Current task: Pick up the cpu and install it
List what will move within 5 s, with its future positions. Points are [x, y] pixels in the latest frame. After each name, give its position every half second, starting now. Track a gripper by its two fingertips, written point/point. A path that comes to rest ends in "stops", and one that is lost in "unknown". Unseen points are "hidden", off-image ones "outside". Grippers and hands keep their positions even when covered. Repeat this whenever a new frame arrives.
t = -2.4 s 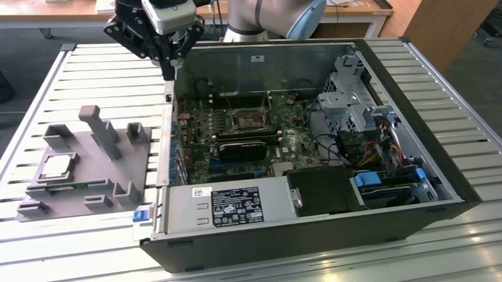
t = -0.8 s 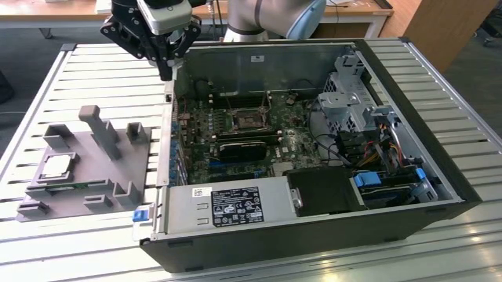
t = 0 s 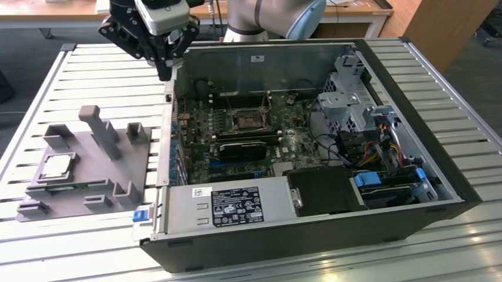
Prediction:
gripper: [169, 87]/[169, 87] [168, 88]/[168, 88] [167, 88]/[167, 88] [164, 88]/[164, 88] [161, 88]/[160, 88] [158, 88]/[158, 88] [156, 89]/[156, 89] [154, 89]/[154, 89] [152, 89]/[152, 89] stops

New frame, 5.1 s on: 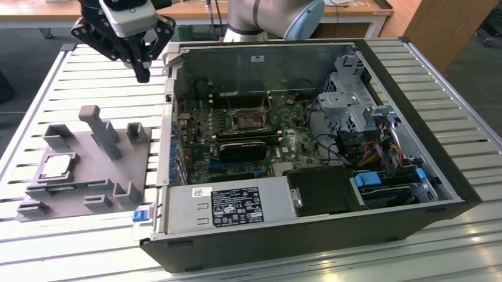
gripper: [148, 89]/[148, 89] [146, 90]/[146, 90] [145, 90]/[144, 90] [143, 90]/[142, 90] [140, 90]/[140, 90] [138, 90]/[138, 90] [136, 91]/[136, 91] [134, 91]/[134, 91] [132, 91]/[132, 91] stops

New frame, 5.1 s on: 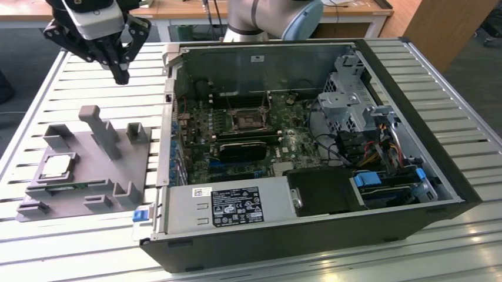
gripper: [128, 91]/[128, 91] [126, 92]/[126, 92] [125, 92]/[124, 92] [123, 92]/[123, 92] [122, 92]/[121, 92] [120, 92]/[120, 92] [118, 92]/[118, 93] [117, 93]/[116, 93] [115, 93]/[115, 93] [113, 93]/[113, 93] [111, 93]/[110, 93]

